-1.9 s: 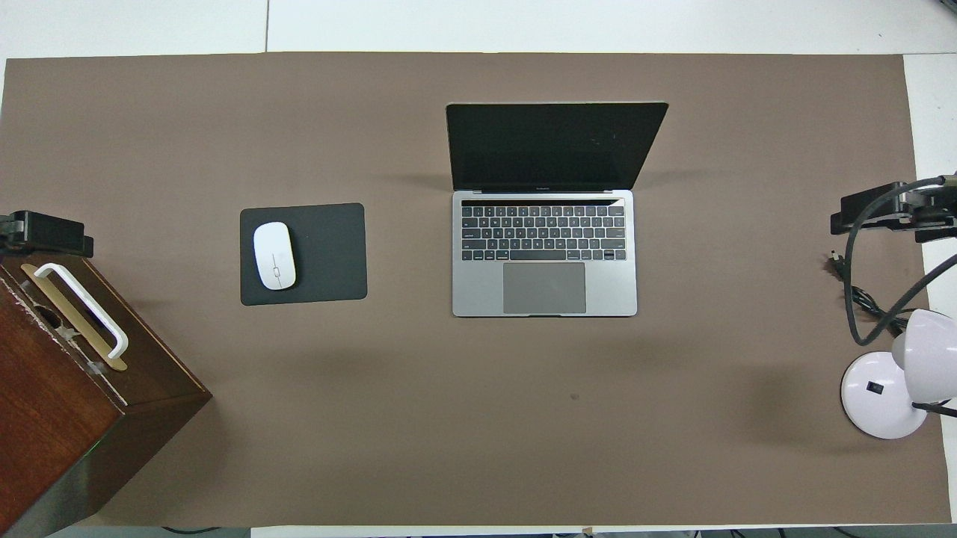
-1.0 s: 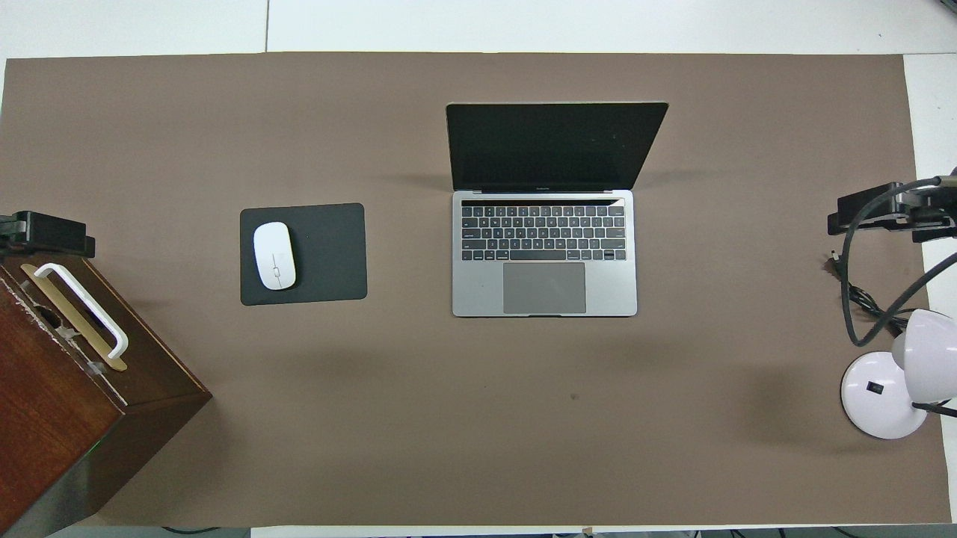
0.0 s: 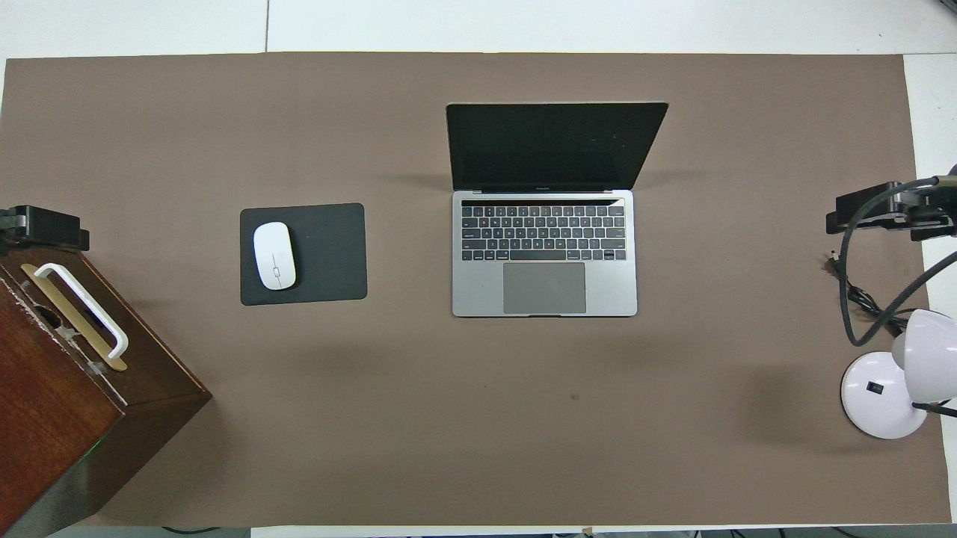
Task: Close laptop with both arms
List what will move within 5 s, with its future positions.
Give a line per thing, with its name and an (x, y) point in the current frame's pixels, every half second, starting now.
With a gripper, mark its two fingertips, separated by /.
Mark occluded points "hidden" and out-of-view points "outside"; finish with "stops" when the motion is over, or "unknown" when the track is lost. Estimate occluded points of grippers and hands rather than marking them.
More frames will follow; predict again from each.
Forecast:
robot's left gripper: (80, 240)/(2, 246) (51, 242)/(48, 242) (48, 223)/(47, 223) (75, 218)/(75, 218) (177, 222)/(176, 222) (266, 257)/(266, 257) (358, 286)/(357, 285) (422, 298)/(421, 298) (443, 295)/(442, 295) (451, 289)/(451, 289) (452, 285)/(451, 285)
robot's right gripper: (912, 230)/(833, 224) (915, 227)/(836, 220) (907, 226)/(828, 223) (879, 212)/(802, 217) (823, 202)/(774, 208) (778, 180)/(777, 180) (747, 148)/(747, 149) (717, 107)/(716, 107) (682, 84)/(682, 84) (646, 72)/(645, 72) (630, 66)/(629, 66)

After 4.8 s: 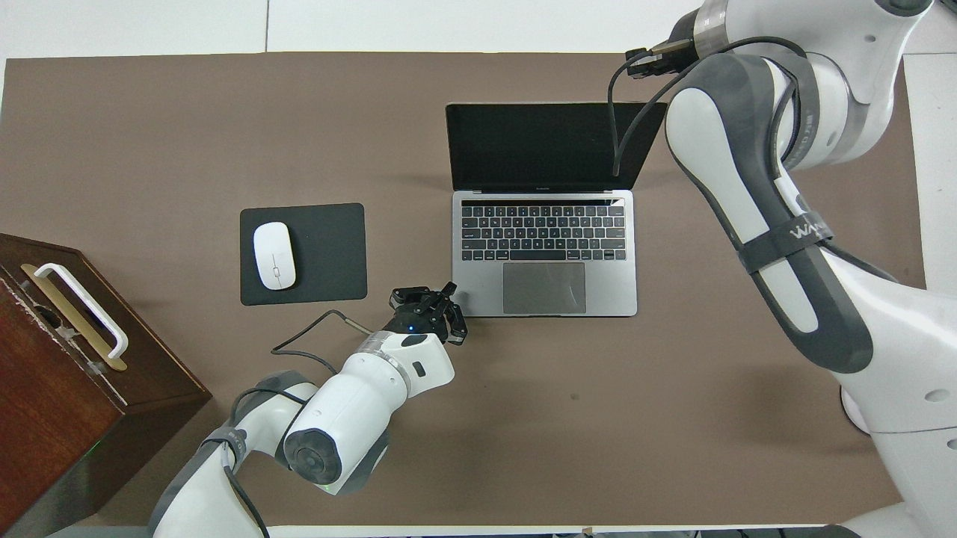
silver laptop: (549, 208) (549, 208) (549, 208) (549, 208) (549, 208) (549, 215) (549, 226) (549, 236) (549, 247) stops
robot's right gripper: (639, 69)/(638, 69) (611, 61)/(610, 61) (597, 67)/(596, 67) (578, 83)/(577, 83) (576, 99)/(576, 99) (566, 114)/(565, 114) (566, 135)/(566, 135) (566, 167)/(565, 167) (567, 190)/(567, 190) (571, 212)/(571, 212) (571, 219)/(570, 219)

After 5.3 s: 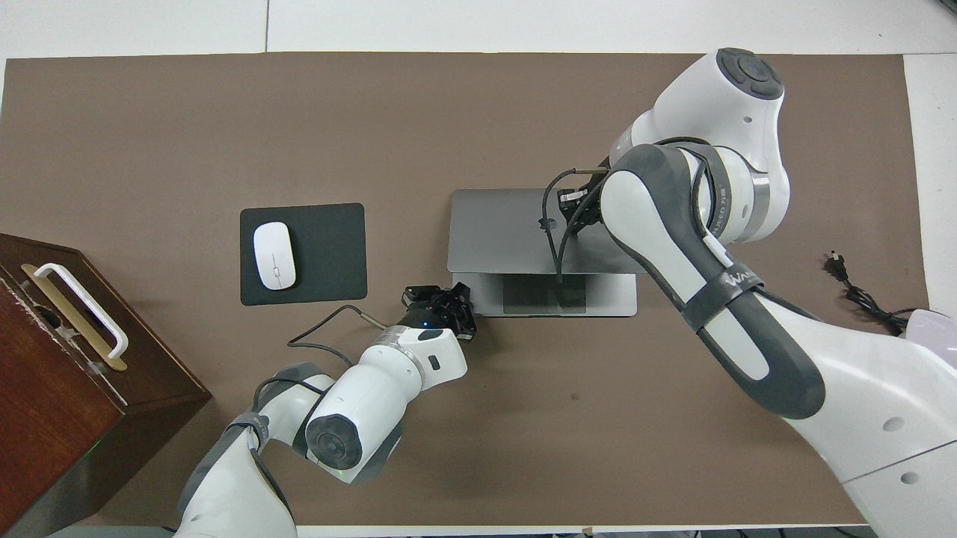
robot's right gripper: (572, 225)/(571, 225) (571, 229)/(570, 229) (567, 235)/(567, 235) (563, 240)/(563, 240) (561, 242)/(560, 242) (554, 243)/(554, 243) (544, 248)/(543, 248) (544, 248)/(544, 248) (558, 230)/(557, 230) (625, 224)/(610, 225) (730, 234)/(663, 233)

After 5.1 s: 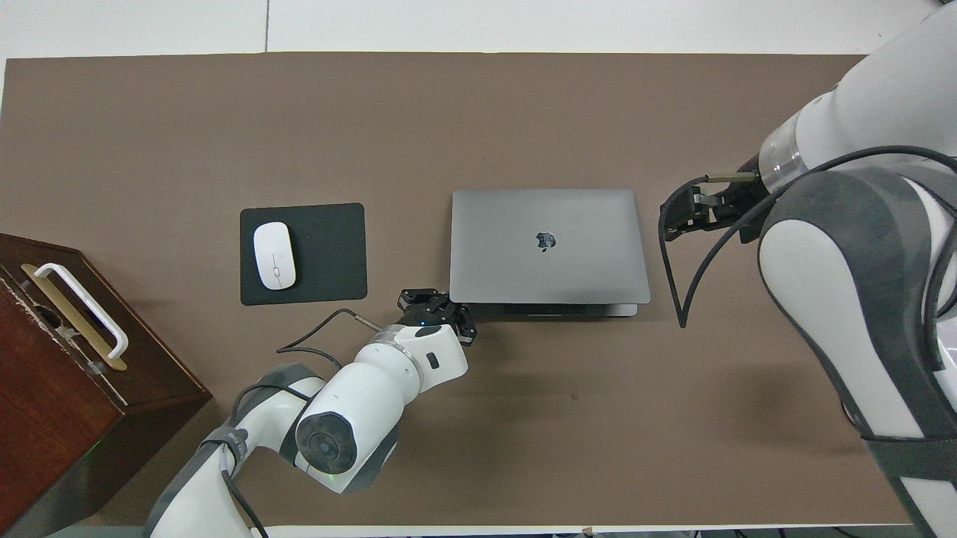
robot's left gripper: (459, 291)/(459, 290) (454, 337)/(454, 336) (428, 367)/(428, 367) (379, 363)/(379, 362) (320, 341)/(318, 339) (281, 331)/(231, 305) (250, 325)/(188, 297) (197, 310)/(130, 289) (156, 293)/(85, 276) (133, 281)/(59, 266) (111, 274)/(34, 259)
robot's right gripper: (740, 234)/(670, 231) (752, 234)/(684, 229) (769, 224)/(701, 217) (792, 220)/(719, 213) (819, 236)/(742, 231) (821, 241)/(743, 236) (844, 232)/(767, 224) (870, 223)/(795, 209) (893, 226)/(822, 206) stops

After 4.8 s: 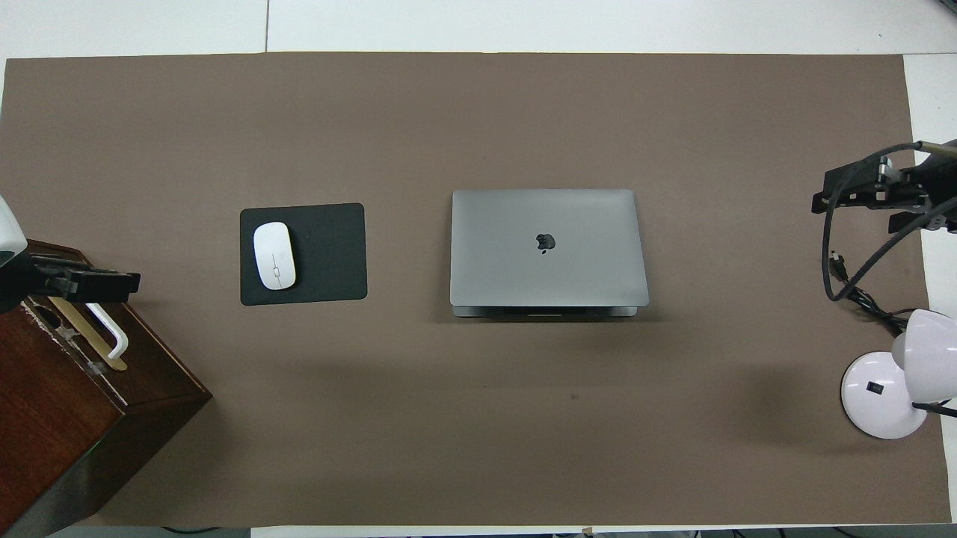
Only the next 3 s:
robot's left gripper: (123, 279)/(48, 264) (96, 269)/(18, 255) (93, 265)/(13, 256) (86, 252)/(3, 248) (78, 245)/outside (93, 229)/(12, 226) (96, 228)/(15, 225)

